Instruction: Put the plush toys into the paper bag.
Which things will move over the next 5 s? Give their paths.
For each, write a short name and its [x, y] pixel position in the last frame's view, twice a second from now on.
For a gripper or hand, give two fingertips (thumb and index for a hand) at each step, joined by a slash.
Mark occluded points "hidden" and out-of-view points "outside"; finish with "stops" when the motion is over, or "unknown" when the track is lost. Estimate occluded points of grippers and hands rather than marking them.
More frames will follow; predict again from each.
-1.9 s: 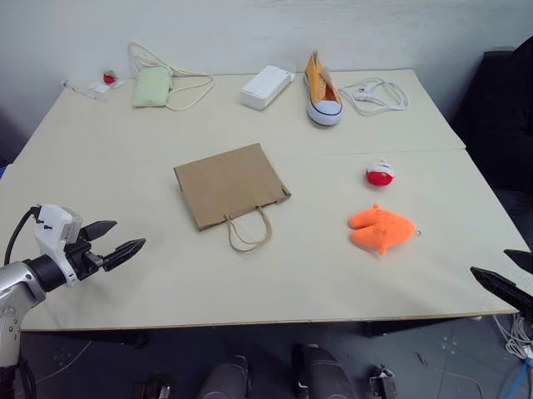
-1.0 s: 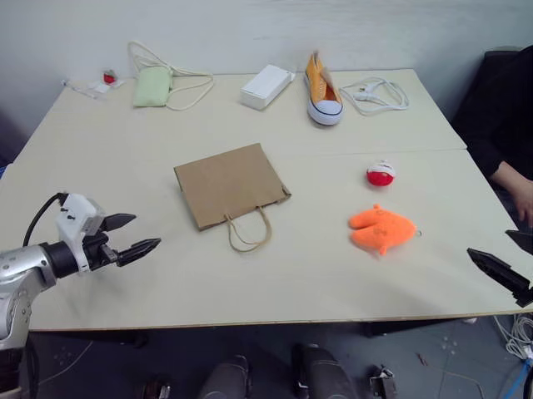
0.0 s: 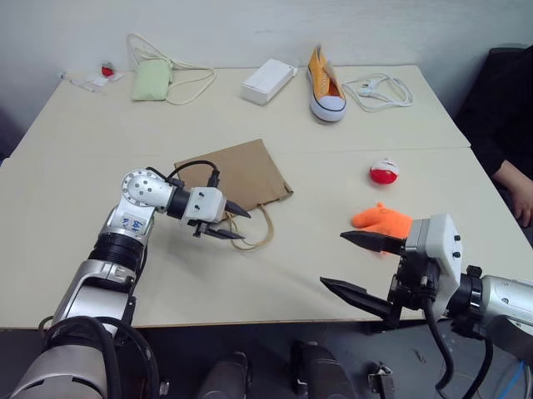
brown paper bag: [234, 185] [234, 185] [234, 185] [234, 185] [234, 185] [235, 182] [240, 183] [243, 197] [240, 204] [238, 195] [249, 193]
red and white plush ball: [382, 173] [382, 173] [382, 173] [382, 173] [382, 173] [382, 173] [382, 173] [381, 172] [376, 169] [371, 168] [376, 169]
left gripper: [252, 217]/[246, 238] [252, 210]/[246, 233] [258, 228]/[254, 239] [253, 227]/[250, 233] [249, 234]/[246, 241] [258, 238]/[256, 241] [273, 187]/[272, 191] [277, 176]/[276, 179] [277, 166]/[277, 170] [259, 116]/[258, 119] [270, 137]/[269, 140]
right gripper: [340, 235]/[320, 278] [342, 232]/[321, 272] [346, 227]/[322, 265] [349, 226]/[324, 262] [350, 224]/[324, 259] [351, 219]/[324, 253] [341, 218]/[319, 244] [294, 214]/[292, 218] [257, 214]/[256, 217] [257, 215]/[255, 219] [336, 204]/[324, 212]
human hand: [531, 215]/[525, 226] [531, 215]/[525, 227] [531, 215]/[525, 226] [531, 215]/[524, 225] [531, 217]/[526, 228] [531, 216]/[524, 227] [531, 216]/[524, 226] [531, 213]/[523, 222] [531, 204]/[526, 213] [531, 193]/[530, 204] [531, 207]/[529, 218]

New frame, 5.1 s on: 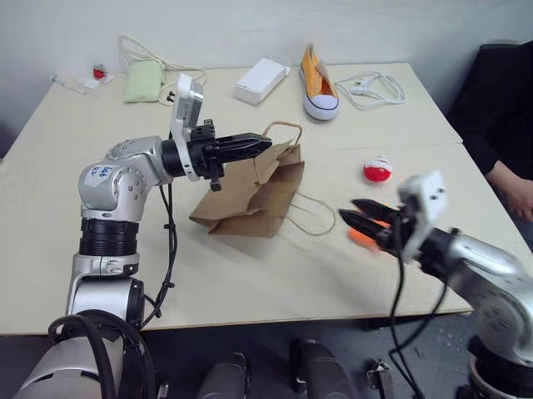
brown paper bag: [251, 193] [252, 195] [251, 198] [245, 199] [240, 198] [236, 198] [230, 195] [225, 193] [220, 195] stops
orange plush toy: [383, 229] [383, 229] [377, 226] [335, 216] [293, 209] [251, 202] [244, 199] [237, 197] [234, 199] [237, 203] [235, 203]
red and white plush ball: [377, 170] [381, 170] [381, 170] [379, 169] [376, 167] [374, 165] [367, 166] [364, 163] [285, 185] [242, 187] [225, 196]
left gripper: [272, 141]/[272, 144] [275, 145]/[274, 149] [273, 147]/[272, 150] [269, 149]/[268, 152] [266, 146]/[265, 149] [263, 143]/[262, 146] [254, 131]/[254, 135] [242, 124]/[241, 127] [239, 128]/[238, 131] [243, 129]/[243, 132] [247, 124]/[247, 127]
right gripper: [351, 201]/[338, 211] [401, 221]/[375, 230] [386, 226]/[380, 229] [356, 211]/[346, 219] [328, 196]/[312, 210] [301, 181]/[278, 201] [380, 157]/[361, 161] [369, 156]/[355, 163] [284, 177]/[274, 188] [243, 178]/[231, 189] [230, 185]/[218, 199]
human hand: [531, 210]/[529, 221] [531, 214]/[530, 223] [531, 209]/[530, 219] outside outside [521, 200]/[516, 210] [527, 196]/[518, 205] [528, 196]/[519, 205] [526, 195]/[517, 203] stops

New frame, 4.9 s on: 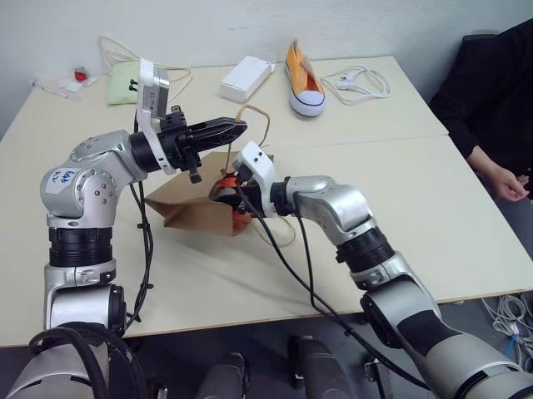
brown paper bag: [213, 195] [226, 194] [234, 192] [235, 191] [252, 184] [280, 172] [294, 167] [299, 166] [300, 164] [302, 164] [309, 170]
orange plush toy: [233, 204] [243, 197] [248, 192] [248, 191] [264, 183] [292, 165] [308, 157] [313, 158] [311, 155] hidden hidden
red and white plush ball: [223, 195] [230, 202] [235, 204] [235, 204] hidden [282, 177] [284, 178] [288, 179] hidden hidden hidden
left gripper: [247, 124]/[247, 127] [247, 123]/[247, 126] [249, 123]/[248, 127] [250, 124]/[249, 127] [254, 114]/[254, 117] [268, 117]/[270, 121] [244, 132]/[257, 149] [248, 157]/[267, 185] [273, 170]/[291, 190] [282, 166]/[293, 173] [288, 168]/[294, 171]
right gripper: [225, 187]/[214, 198] [249, 178]/[235, 202] [287, 187]/[271, 204] [298, 208]/[291, 215] [327, 178]/[325, 181] [342, 138]/[340, 141] [367, 143]/[356, 150] [340, 172]/[332, 177] [303, 183]/[301, 186] [323, 191]/[321, 194] [358, 203]/[356, 206]
human hand: [526, 193]/[518, 200] [529, 193]/[520, 200] [531, 195]/[523, 201] [531, 195]/[523, 202] [531, 196]/[525, 203] [531, 197]/[525, 204] [531, 198]/[526, 205] [531, 199]/[529, 207] [531, 202]/[530, 210] stops

